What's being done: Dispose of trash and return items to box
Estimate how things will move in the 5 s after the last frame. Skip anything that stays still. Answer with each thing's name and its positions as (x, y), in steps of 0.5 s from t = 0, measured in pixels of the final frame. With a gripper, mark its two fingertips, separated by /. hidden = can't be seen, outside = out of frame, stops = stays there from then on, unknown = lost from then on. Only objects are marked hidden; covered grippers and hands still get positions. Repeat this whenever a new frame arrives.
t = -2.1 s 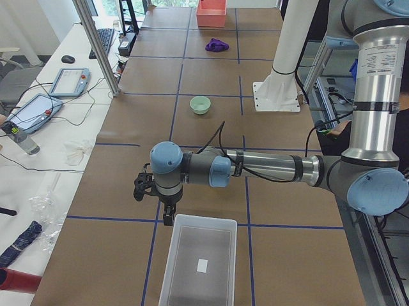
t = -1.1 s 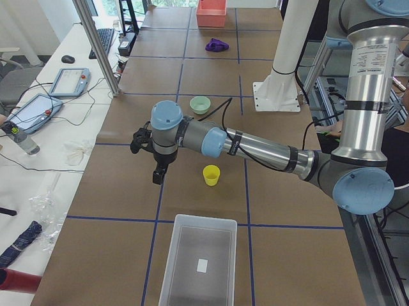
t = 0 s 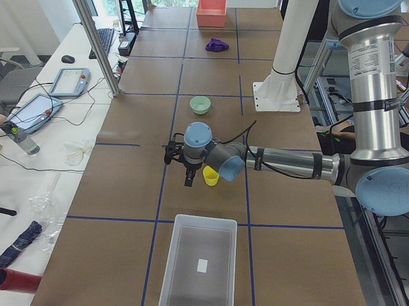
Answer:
yellow cup: (212, 175) (212, 175) (212, 175) (212, 175) (212, 175) (212, 175) (214, 168) (217, 154) (215, 143) (202, 147) (185, 158)
robot's left gripper: (189, 183)/(193, 164) (203, 182)/(205, 164) (207, 185)/(207, 167) (207, 189)/(208, 172) (209, 189)/(210, 173) (212, 184)/(213, 180) (218, 168)/(218, 168) (218, 158)/(218, 157) (216, 148)/(216, 148) (203, 142)/(203, 141) (176, 149)/(176, 149)
robot's right gripper: (201, 1)/outside (201, 1)/outside (201, 1)/outside (201, 1)/outside (201, 1)/outside (201, 1)/outside (201, 1)/outside (202, 9)/(203, 6) (203, 19)/(203, 14) (204, 25)/(204, 21) (206, 34)/(207, 29)

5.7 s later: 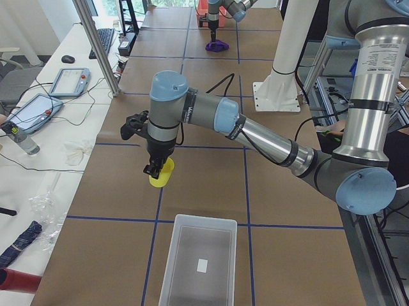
yellow cup: (162, 173) (161, 187) (162, 205) (164, 217) (166, 228) (175, 236) (187, 236) (200, 235) stops
purple cloth: (217, 45) (217, 45) (217, 45) (215, 44) (212, 42) (210, 32) (206, 21) (202, 9) (201, 5) (200, 4) (202, 2)
robot's left gripper: (155, 178)/(156, 178) (154, 193)/(155, 193) (155, 211)/(155, 211) (156, 221)/(156, 221) (160, 236)/(160, 235) (171, 246)/(171, 245) (190, 240)/(191, 239) (199, 242)/(199, 242) (199, 242)/(200, 241) (190, 240)/(198, 221) (184, 203)/(194, 183)
robot's right gripper: (213, 47)/(213, 40) (216, 49)/(215, 42) (219, 51)/(218, 44) (218, 49)/(218, 47) (213, 38)/(213, 38) (210, 20)/(210, 20) (205, 4)/(205, 4) outside outside outside outside

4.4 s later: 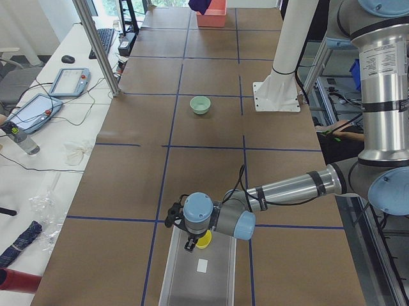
light green bowl: (200, 105) hidden hidden hidden hidden (200, 105) (200, 105) (200, 105) (200, 105) (202, 99) (199, 90)
purple cloth: (200, 4) (202, 3) (204, 1) (206, 0) (208, 5) (210, 11) stops
robot's left gripper: (191, 243)/(199, 226) (184, 209)/(195, 190) (177, 168)/(185, 149) (183, 138)/(188, 122) (197, 129)/(199, 114) (205, 121)/(206, 106) (209, 116)/(208, 103) (207, 118)/(206, 107) (206, 116)/(206, 110) (205, 110)/(205, 110) (203, 97)/(203, 96)
robot's right gripper: outside outside outside outside outside outside outside outside (203, 3)/outside (203, 6)/(204, 1) (203, 7)/(204, 3)

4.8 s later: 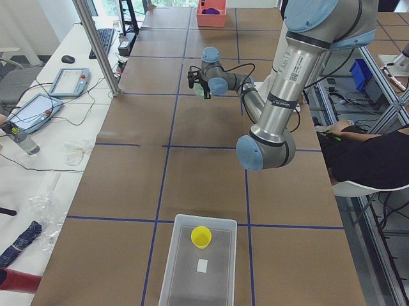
light green bowl: (203, 89) (192, 92) (181, 103) (174, 133) (173, 176) (173, 220) (180, 251) (189, 278) (191, 284) (192, 287) (192, 289)
robot's left gripper: (206, 100)/(206, 100) (193, 96)/(193, 96) (181, 110)/(181, 109) (167, 140)/(167, 140) (154, 187)/(154, 187) (163, 240)/(163, 239) (182, 274)/(183, 273) (187, 290)/(187, 289) (181, 295)/(184, 270) (148, 252)/(158, 227) (150, 223)/(160, 201)

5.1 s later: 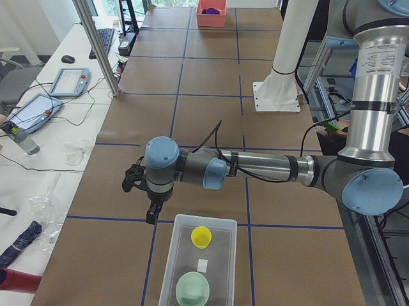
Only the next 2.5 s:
robot's left gripper: (154, 221)/(163, 198) (164, 220)/(171, 198) (164, 223)/(171, 201) (163, 221)/(169, 199) stops

